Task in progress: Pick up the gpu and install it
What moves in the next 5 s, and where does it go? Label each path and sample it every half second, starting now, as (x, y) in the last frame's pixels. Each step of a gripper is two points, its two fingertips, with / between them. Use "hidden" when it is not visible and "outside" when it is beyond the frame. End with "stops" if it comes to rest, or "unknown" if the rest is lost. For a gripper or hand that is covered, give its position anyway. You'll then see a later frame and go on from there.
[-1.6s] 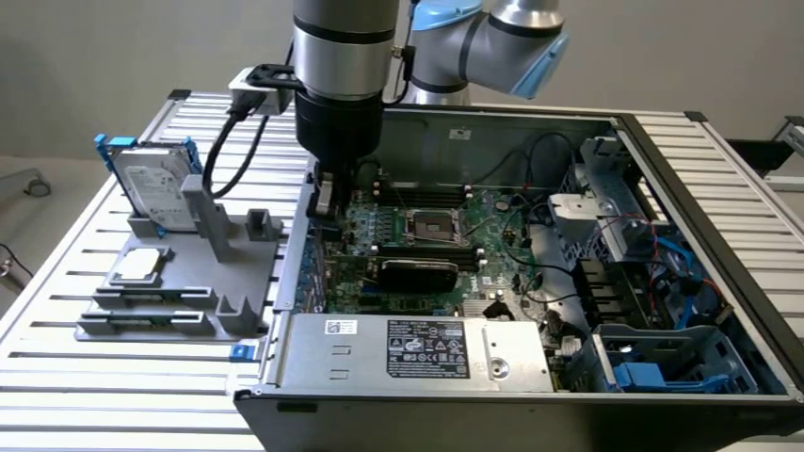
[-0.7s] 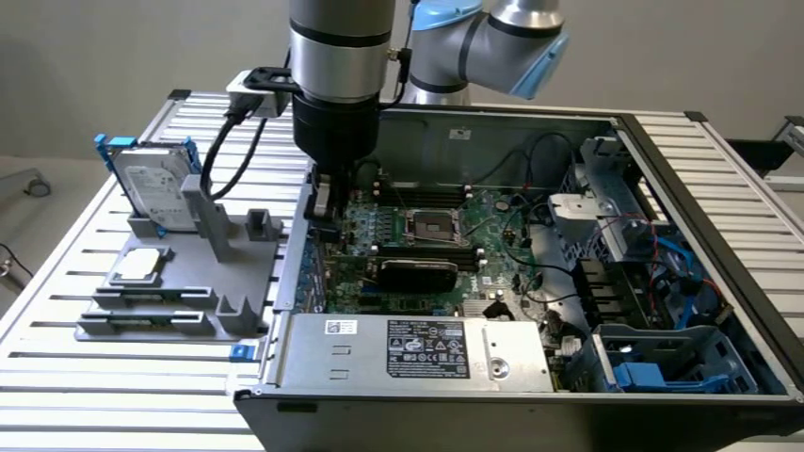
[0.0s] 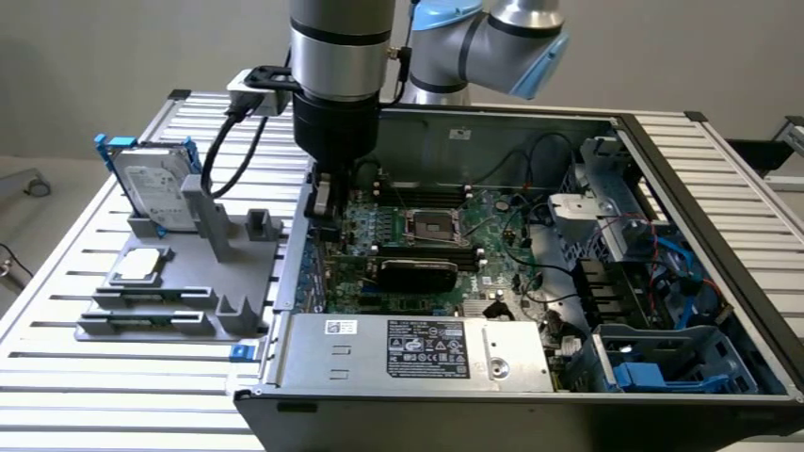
gripper: (331, 237)/(331, 237) (331, 235)/(331, 235) (330, 236)/(330, 236) (330, 238)/(330, 239) (330, 240)/(330, 241) (330, 239)/(330, 240) (331, 237)/(331, 237) (339, 236)/(339, 236) (350, 235)/(350, 236) (359, 232)/(359, 233) (370, 228)/(370, 228)

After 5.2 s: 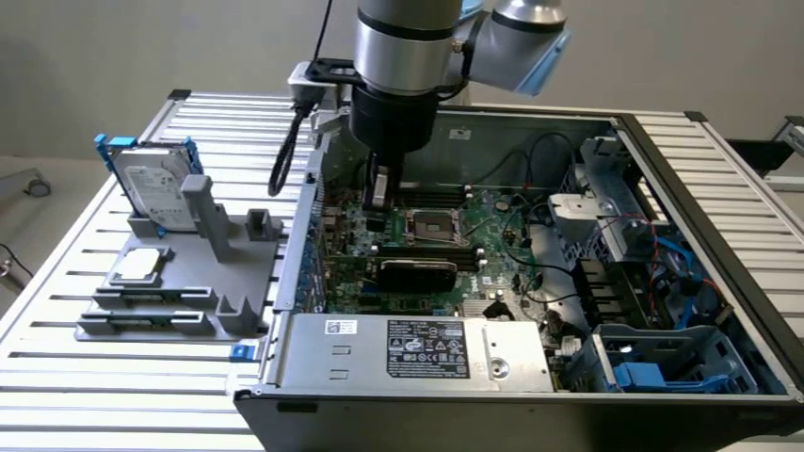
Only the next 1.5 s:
gripper: (377, 226)/(377, 227) (397, 225)/(396, 226) (411, 225)/(411, 225) (412, 225)/(412, 226)

